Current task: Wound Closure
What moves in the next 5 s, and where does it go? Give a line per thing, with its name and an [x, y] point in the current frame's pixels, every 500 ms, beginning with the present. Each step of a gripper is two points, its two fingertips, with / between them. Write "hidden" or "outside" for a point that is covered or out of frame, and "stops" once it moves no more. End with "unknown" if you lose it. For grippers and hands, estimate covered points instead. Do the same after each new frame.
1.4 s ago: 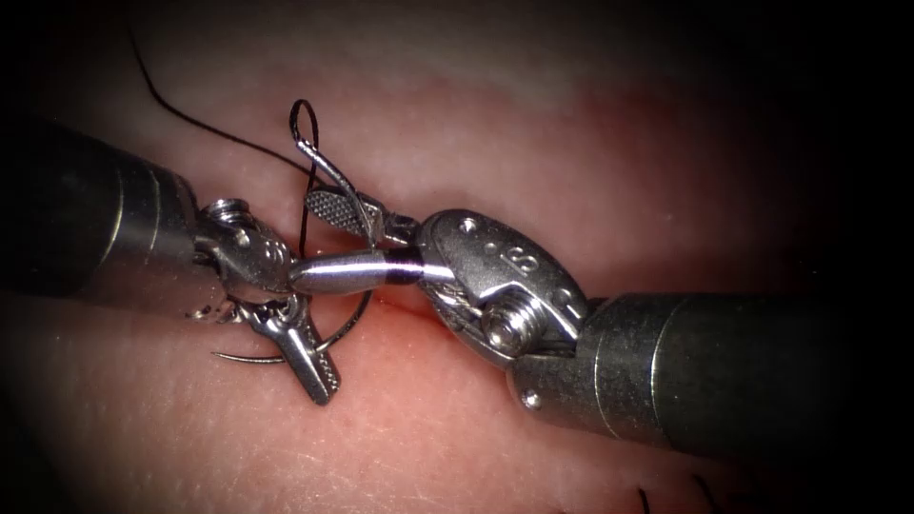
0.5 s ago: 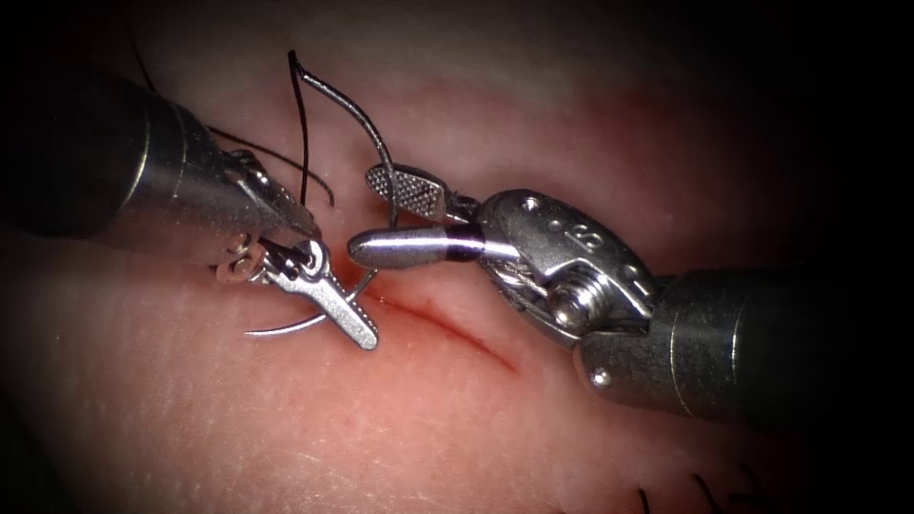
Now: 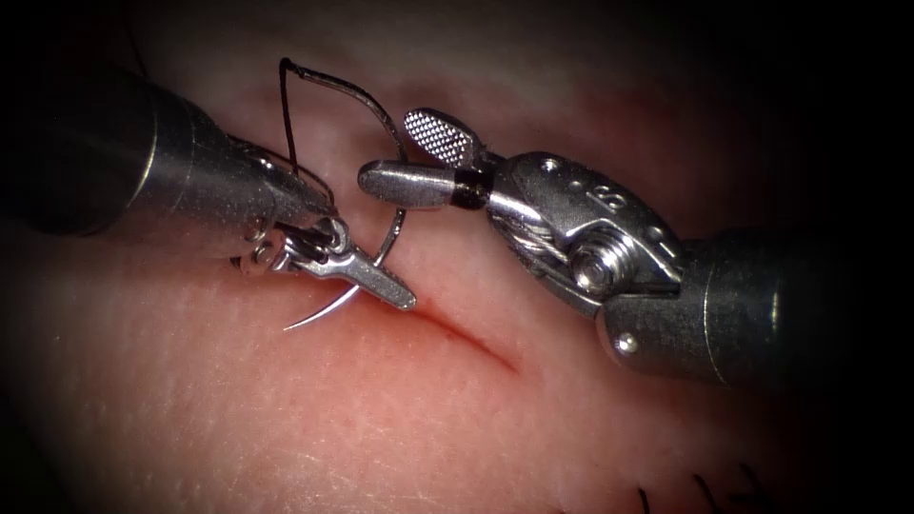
curved suture needle: [364, 200] [366, 202] [367, 203] [369, 207] [362, 215] [374, 207] [454, 197] [487, 261] [429, 335] [377, 247] [380, 144]
black suture thread: [251, 140] [251, 142] [250, 143] [251, 146] [253, 149] [259, 149] [280, 156] [275, 159] [266, 160] [284, 138] [286, 132]
left gripper: [404, 293]/[411, 304] [409, 291]/[415, 301] [413, 289]/[418, 299] [417, 290]/[422, 299] [420, 289]/[425, 299] [372, 252]/[418, 349] [323, 263]/[353, 404] [317, 292]/[279, 467] [297, 318]/[236, 484] [297, 336]/[238, 482] [300, 339]/[246, 471]
right gripper: [407, 119]/[360, 176] [395, 117]/[355, 166] [384, 115]/[350, 156] [374, 113]/[343, 149] [367, 124]/[340, 154] [374, 120]/[351, 148] [444, 106]/[427, 134] [458, 183]/[448, 212] [374, 254]/[377, 281] [320, 156]/[326, 183] [338, 19]/[347, 47]

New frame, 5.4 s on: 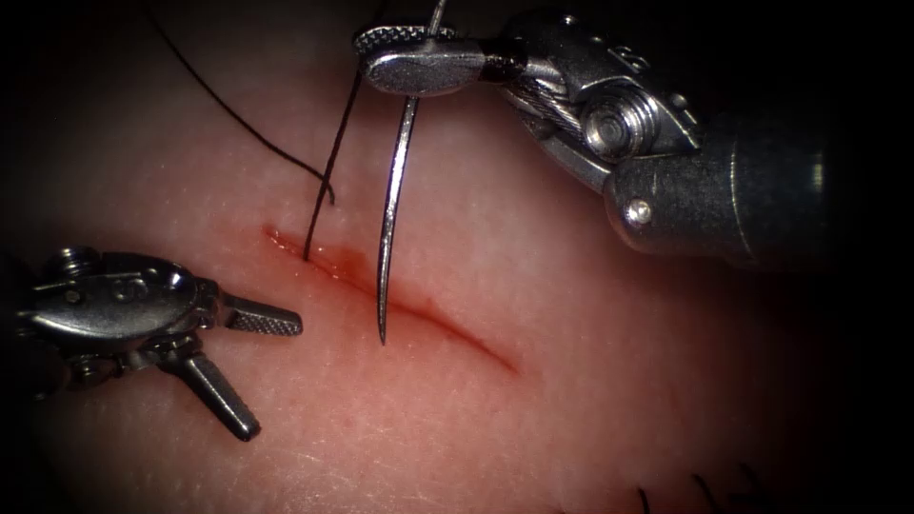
curved suture needle: [401, 160] [426, 226] [419, 225] [413, 224] [403, 223] [374, 225] [366, 242] [364, 255] [364, 226] [341, 232] [306, 250]
black suture thread: [290, 128] [303, 107] [296, 109] [288, 110] [280, 113] [266, 121] [261, 134] [257, 144] [254, 146] [243, 155] [233, 168]
left gripper: [301, 324]/[253, 434] [276, 284]/[267, 306] [276, 273]/[269, 292] [277, 262]/[271, 278] [278, 255]/[274, 270] [283, 269]/[279, 283] [308, 267]/[303, 276] [311, 271]/[296, 282] [305, 269]/[276, 297] [301, 264]/[266, 303] [298, 250]/[260, 303]
right gripper: [356, 40]/[366, 70] [393, 114]/[396, 143] [393, 118]/[392, 147] [393, 121]/[388, 151] [387, 125]/[380, 155] [360, 128]/[350, 158] [352, 142]/[342, 172] [355, 151]/[345, 184] [356, 126]/[346, 158] [323, 148]/[313, 179] [280, 185]/[271, 216]

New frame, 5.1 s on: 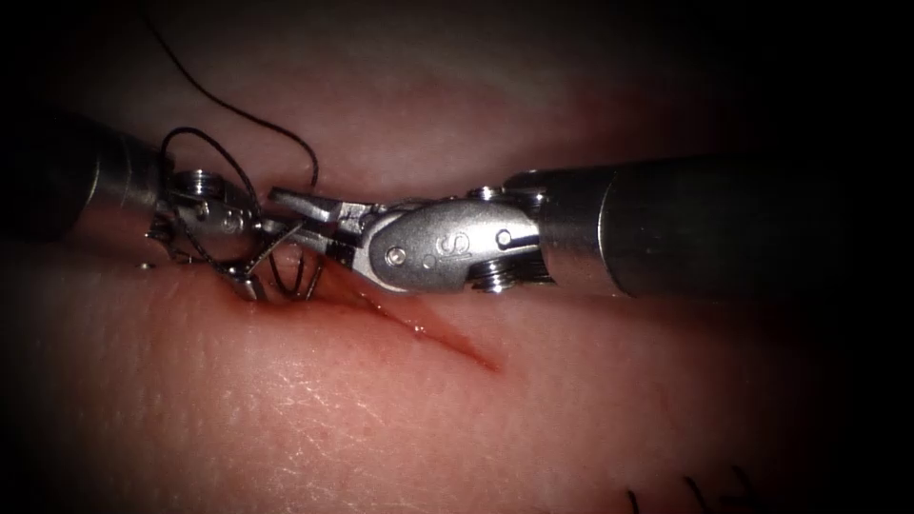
curved suture needle: [296, 254] [290, 226] [293, 217] [301, 208] [308, 188] [308, 191] [307, 193] [306, 196] [305, 213] [293, 228] [276, 247]
black suture thread: [233, 171] [226, 146] [226, 141] [231, 134] [240, 120] [246, 115] [251, 109] [257, 104] [262, 107] [261, 114] [248, 124]
left gripper: [299, 240]/[260, 300] [267, 231]/[256, 278] [250, 284]/[246, 303] [250, 350]/[246, 370] [267, 346]/[263, 364] [264, 348]/[259, 366] [261, 350]/[256, 368] [258, 353]/[253, 370] [251, 354]/[245, 373] [248, 357]/[241, 374] [244, 363]/[238, 379]
right gripper: [270, 193]/[261, 224] [267, 168]/[258, 197] [267, 157]/[257, 186] [283, 151]/[269, 177] [294, 123]/[277, 147] [300, 113]/[281, 135] [306, 104]/[286, 123] [311, 94]/[290, 111] [315, 112]/[291, 125] [301, 137]/[278, 145] [280, 170]/[255, 177]

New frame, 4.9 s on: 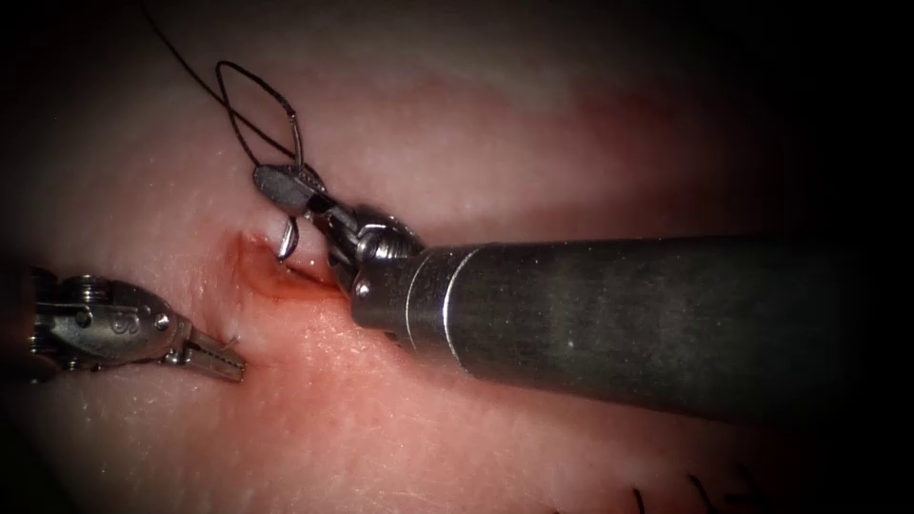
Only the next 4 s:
curved suture needle: [277, 244] [273, 259] [270, 275] [270, 284] [283, 272] [287, 262] [286, 265] [270, 289] [240, 313]
black suture thread: [247, 123] [251, 126] [254, 130] [259, 131] [270, 124] [271, 121] [269, 128] [263, 139] [250, 144]
left gripper: [244, 364]/[238, 380] [242, 360]/[236, 376] [239, 356]/[234, 372] [238, 352]/[234, 367] [242, 346]/[238, 362] [244, 345]/[239, 361] [242, 350]/[236, 366] [237, 357]/[232, 374] [234, 357]/[230, 376]
right gripper: [280, 166]/[257, 173] [280, 187]/[248, 196] [280, 208]/[240, 220] [284, 219]/[237, 233] [307, 184]/[256, 203] [314, 158]/[278, 173] [312, 160]/[292, 168] [297, 196]/[279, 202] [269, 227]/[251, 234]

